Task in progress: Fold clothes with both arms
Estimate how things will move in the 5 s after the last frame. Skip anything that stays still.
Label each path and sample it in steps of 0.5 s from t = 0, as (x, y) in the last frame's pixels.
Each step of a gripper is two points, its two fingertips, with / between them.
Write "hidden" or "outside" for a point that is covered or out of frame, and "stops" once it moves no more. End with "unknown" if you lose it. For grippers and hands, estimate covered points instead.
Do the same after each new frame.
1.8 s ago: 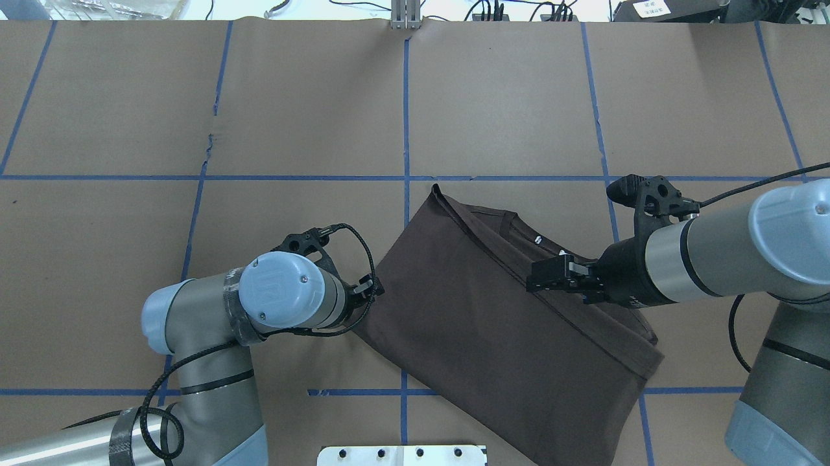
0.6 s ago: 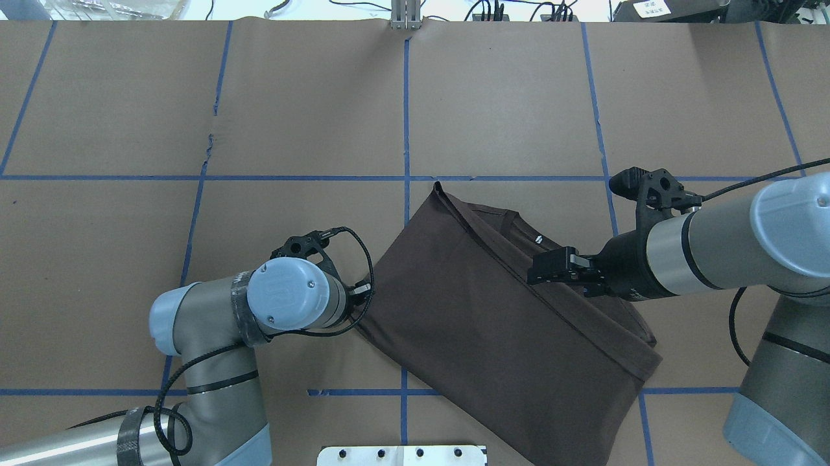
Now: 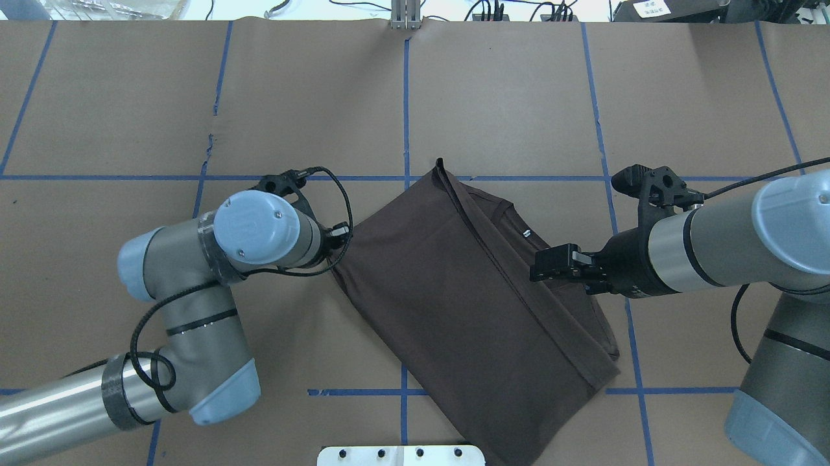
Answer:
dark brown T-shirt: (475, 308) (449, 278) (423, 248) (403, 225) stops
robot's left gripper: (326, 251)/(328, 250) (301, 172)/(303, 172) (326, 121)/(328, 120) (316, 99)/(323, 98) (292, 79)/(335, 78) (270, 96)/(315, 96) (250, 107)/(299, 106) stops
robot's right gripper: (532, 275)/(584, 287) (535, 272)/(586, 284) (535, 268)/(587, 281) (531, 263)/(583, 276) (519, 251)/(570, 263) (478, 255)/(531, 259) (450, 289)/(502, 289) (433, 313)/(484, 310) (428, 317)/(478, 314) (437, 323)/(486, 320) (448, 323)/(497, 317)

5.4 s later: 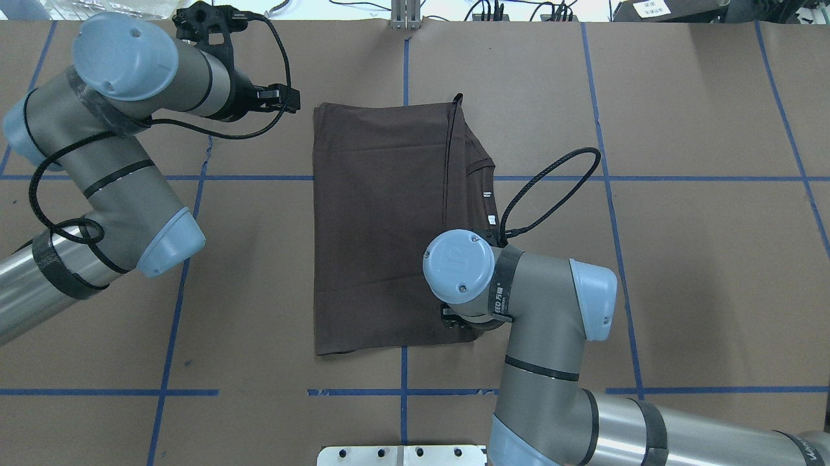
robot's left gripper: (242, 109)/(293, 108) (242, 110)/(292, 108) (239, 109)/(289, 108) (237, 108)/(288, 107) (238, 110)/(289, 108) (238, 110)/(289, 108) (239, 109)/(290, 107) (241, 109)/(292, 106) (244, 110)/(295, 106) (245, 168)/(295, 159) (296, 300)/(343, 279)
robot's right gripper: (471, 324)/(522, 319) (505, 319)/(557, 313) (468, 285)/(520, 277) (427, 285)/(478, 276) (431, 304)/(480, 295) (443, 308)/(491, 299) (452, 309)/(499, 300) (479, 302)/(528, 293) (527, 286)/(577, 277) (517, 247)/(570, 242) (500, 238)/(553, 234)

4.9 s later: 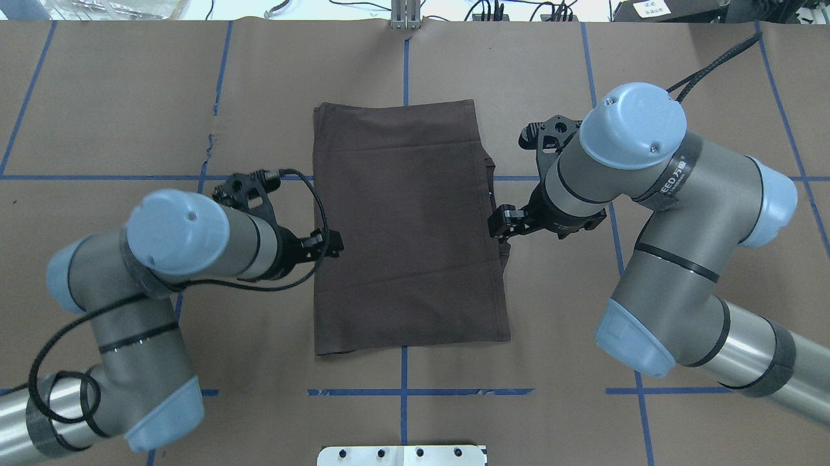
robot's left gripper: (287, 270)/(335, 253) (309, 348)/(354, 322) (308, 350)/(349, 326) (310, 346)/(345, 326) (317, 343)/(340, 329) (319, 344)/(340, 332) (318, 346)/(339, 334) (331, 341)/(332, 340) (333, 336)/(334, 336) stops
robot's right gripper: (503, 239)/(556, 235) (496, 238)/(549, 233) (494, 237)/(547, 232) (494, 236)/(548, 231) (495, 235)/(549, 231) (496, 234)/(550, 230) (497, 234)/(550, 230) (498, 234)/(552, 230) (496, 240)/(550, 241) (463, 277)/(513, 298) (455, 308)/(497, 340)

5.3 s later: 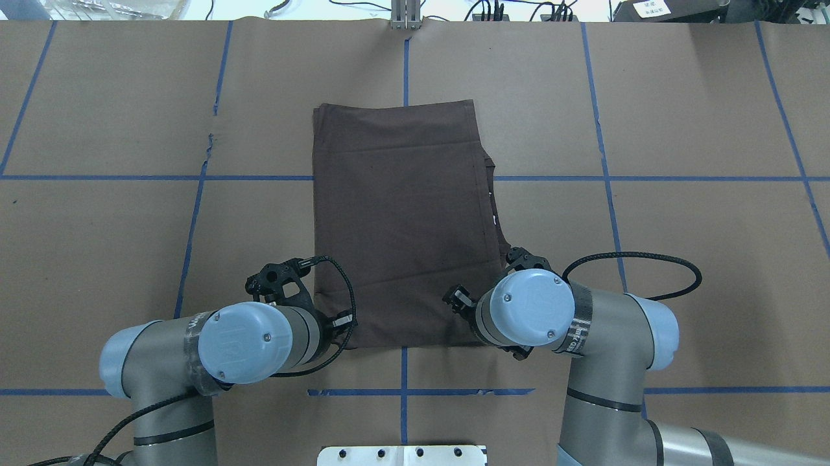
robot's right gripper: (459, 310)/(499, 342) (460, 312)/(499, 343) (463, 317)/(502, 348) (465, 323)/(501, 351) (475, 334)/(486, 343) (477, 330)/(478, 331) (467, 322)/(480, 333) (457, 312)/(495, 345) (458, 317)/(496, 350) (460, 322)/(497, 354) (463, 326)/(493, 352)

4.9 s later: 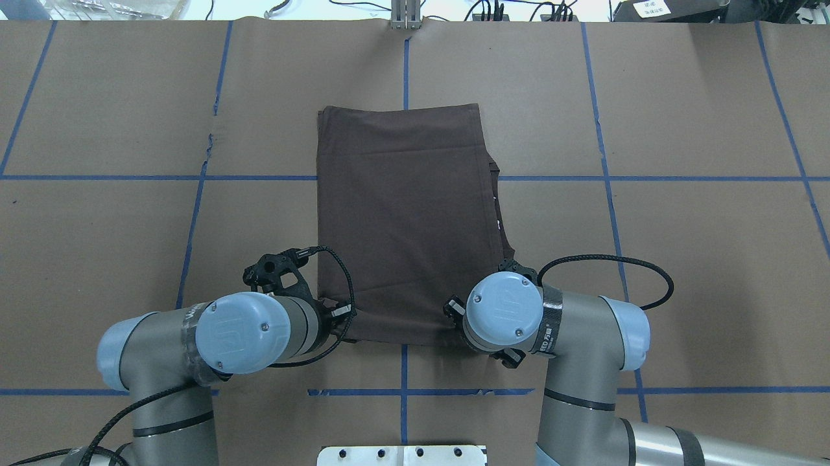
dark brown T-shirt: (410, 228) (410, 228) (410, 228) (411, 230) (411, 232) (411, 236) (407, 260) (396, 281) (397, 255) (398, 238) (398, 231)
robot's left gripper: (332, 322)/(333, 322) (331, 321)/(332, 321) (331, 320)/(332, 320) (331, 320)/(332, 320) (332, 320)/(333, 319) (331, 324)/(332, 324) (324, 373)/(325, 373) (321, 410)/(322, 410) (319, 324)/(320, 323) (312, 239)/(313, 238) (312, 218)/(313, 218)
robot's right gripper: (463, 326)/(493, 352) (463, 326)/(493, 352) (463, 329)/(488, 350) (465, 332)/(478, 344) (468, 337)/(470, 338) (467, 336)/(468, 338) (464, 355)/(465, 356) (458, 371)/(459, 372) (470, 307)/(471, 308) (448, 229)/(450, 230) (447, 192)/(448, 193)

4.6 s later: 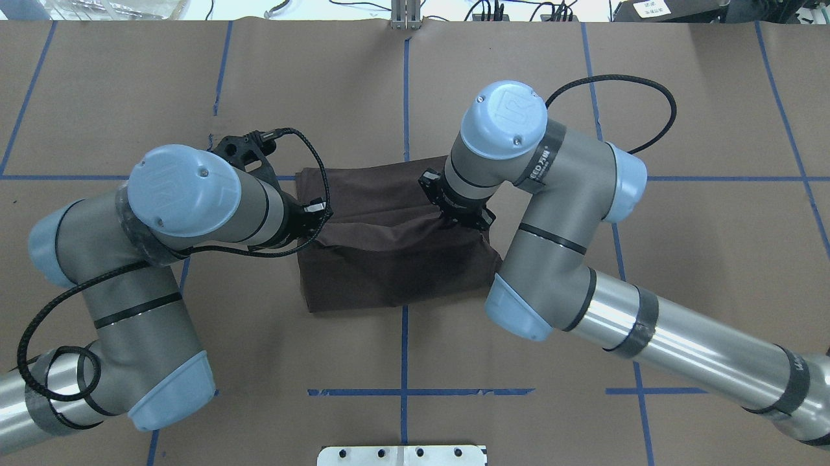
dark brown T-shirt: (398, 236) (398, 230) (402, 220) stops
robot's left gripper: (311, 233)/(312, 232) (312, 216)/(313, 216) (305, 168)/(321, 161) (258, 109)/(302, 93) (190, 80)/(239, 73) outside/(39, 66) outside outside outside outside outside
robot's right gripper: (446, 220)/(447, 221) (448, 189)/(449, 190) (448, 159)/(453, 162) (468, 104)/(497, 120) (548, 63)/(593, 75) (744, 65)/(797, 63) outside outside outside outside outside

